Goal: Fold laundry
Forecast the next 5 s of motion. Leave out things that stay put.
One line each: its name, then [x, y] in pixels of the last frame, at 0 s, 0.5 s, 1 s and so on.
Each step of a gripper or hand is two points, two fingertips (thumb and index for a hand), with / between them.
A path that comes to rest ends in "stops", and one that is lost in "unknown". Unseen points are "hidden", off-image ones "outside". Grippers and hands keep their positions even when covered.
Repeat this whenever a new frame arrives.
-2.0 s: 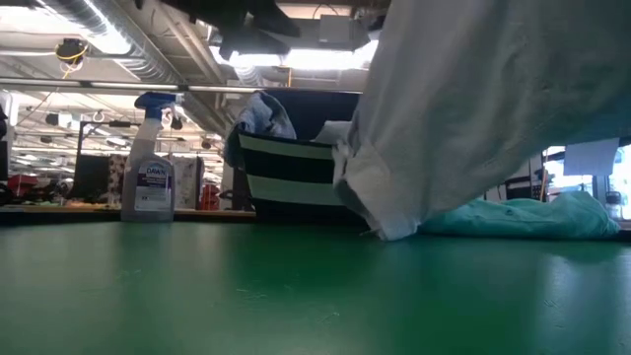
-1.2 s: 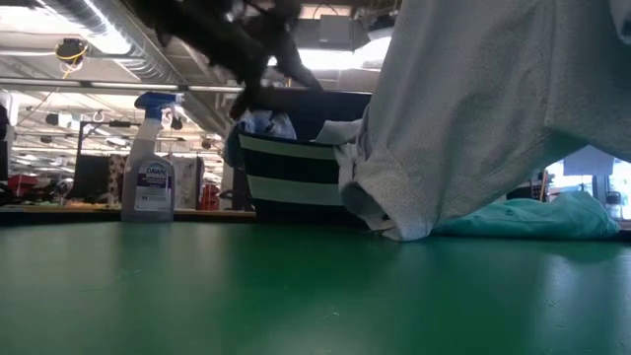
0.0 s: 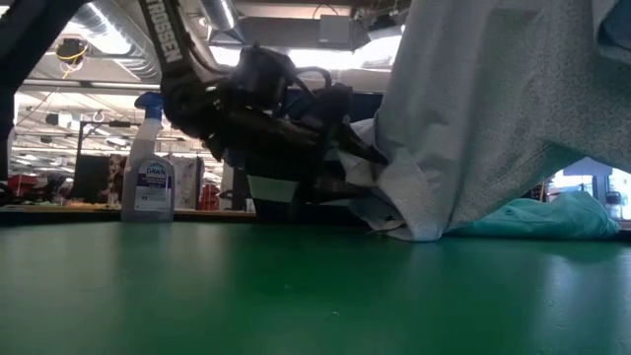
light patterned shirt: [493, 104] [499, 108] [498, 109] [495, 110] [496, 112] [502, 115] [504, 116] [475, 120] [361, 139] [248, 158] [196, 162]
robot's left gripper: [374, 191]/[388, 161] [392, 138]/[395, 120] [390, 70]/[390, 69] [333, 166]/[333, 166] [339, 206]/[350, 191] [363, 212]/[374, 200] [385, 171]/[385, 170] [332, 35]/[332, 34] outside outside outside
robot's right gripper: outside outside outside outside outside outside outside outside outside outside [205, 9]/[215, 17]

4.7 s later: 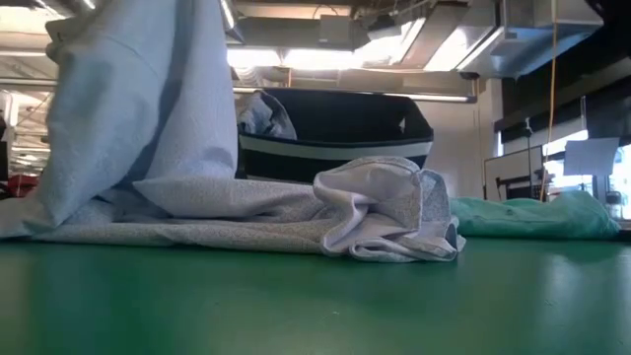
light patterned shirt: [202, 166] [192, 160] [190, 159] [201, 165] [216, 178] [222, 188] [223, 190] [229, 197] [242, 195] [215, 158] [200, 158]
robot's left gripper: outside outside outside outside [262, 41]/[260, 34] outside [152, 86]/[158, 48] [211, 240]/[217, 242] [212, 158]/[212, 157] outside outside
robot's right gripper: outside [159, 9]/[166, 25] outside outside outside outside outside outside outside outside [300, 19]/[301, 32]

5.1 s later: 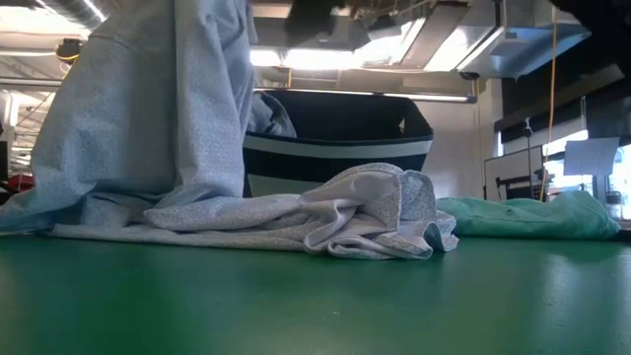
light patterned shirt: [197, 158] [192, 160] [192, 160] [258, 159] [323, 158] [380, 156] [375, 153] [370, 153] [355, 146] [339, 139] [274, 163]
robot's left gripper: outside outside outside outside outside outside [253, 4]/outside [294, 5]/outside [322, 8]/outside outside [132, 23]/[132, 22]
robot's right gripper: [282, 26]/[282, 41] outside outside outside outside outside outside outside outside outside outside

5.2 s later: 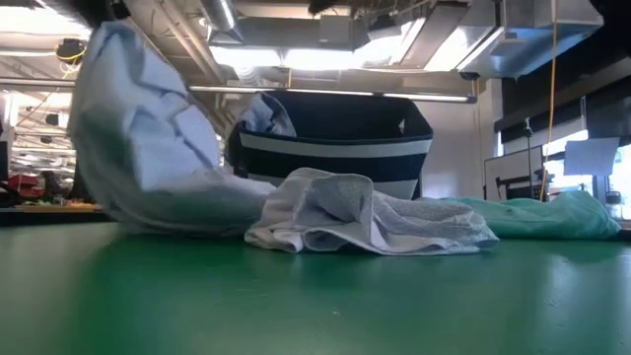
light patterned shirt: [242, 177] [218, 182] [212, 182] [218, 182] [263, 141] [302, 111] [308, 114] [291, 117] [291, 121] [310, 125] [325, 149]
passerby's hand: outside outside outside outside [598, 148]/[597, 158] [499, 157]/[495, 163] [438, 181]/[434, 185] outside outside outside outside
robot's left gripper: [106, 34]/[106, 34] [51, 65]/[50, 64] [42, 71]/[41, 71] [51, 73]/[51, 72] [100, 5]/[100, 5] outside outside outside outside outside outside
robot's right gripper: outside/[312, 13] [258, 112]/[261, 116] [241, 194]/[242, 191] [252, 159]/[252, 159] outside outside outside outside outside outside outside

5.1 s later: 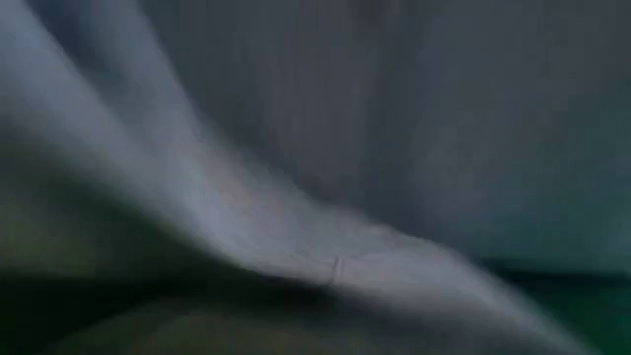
light patterned shirt: [325, 158] [315, 177] [281, 245] [279, 249] [277, 254] [277, 257] stops
robot's left gripper: outside outside [194, 75]/[194, 75] [180, 115]/[182, 115] [157, 110]/[157, 93] outside [53, 58]/[35, 43] [57, 206]/[46, 203] [72, 212]/[66, 211] [81, 209]/[76, 208] [81, 209]/[76, 208]
robot's right gripper: outside outside [383, 118]/[384, 117] [365, 111]/[376, 120] [437, 150]/[434, 160] outside/[627, 254] [326, 17]/[331, 39] [233, 149]/[247, 162] [244, 167]/[264, 182] [247, 198]/[268, 212] [256, 193]/[257, 194]

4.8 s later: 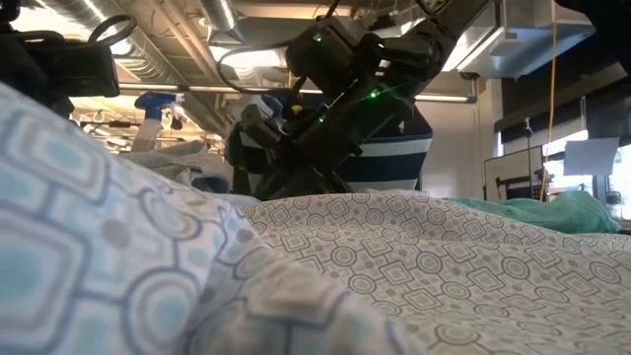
light patterned shirt: [281, 259] [281, 256] [288, 261] [296, 266] [296, 266] [296, 267] [296, 268] [292, 265] [291, 264] [299, 235] [313, 187]
robot's left gripper: [81, 209]/[76, 208] [52, 222]/[45, 222] [26, 228]/[15, 228] [122, 103]/[122, 98] [95, 203]/[98, 202] [54, 231]/[57, 231] [95, 202]/[97, 201] [71, 196]/[74, 195] [75, 140]/[68, 127] [24, 227]/[25, 229] [119, 135]/[120, 126]
robot's right gripper: [249, 203]/[258, 209] [293, 135]/[294, 136] [321, 140]/[322, 140] [326, 90]/[334, 101] [403, 216]/[403, 214] [447, 166]/[445, 159] [468, 208]/[463, 203] [485, 163]/[480, 160] [522, 125]/[498, 145] outside outside

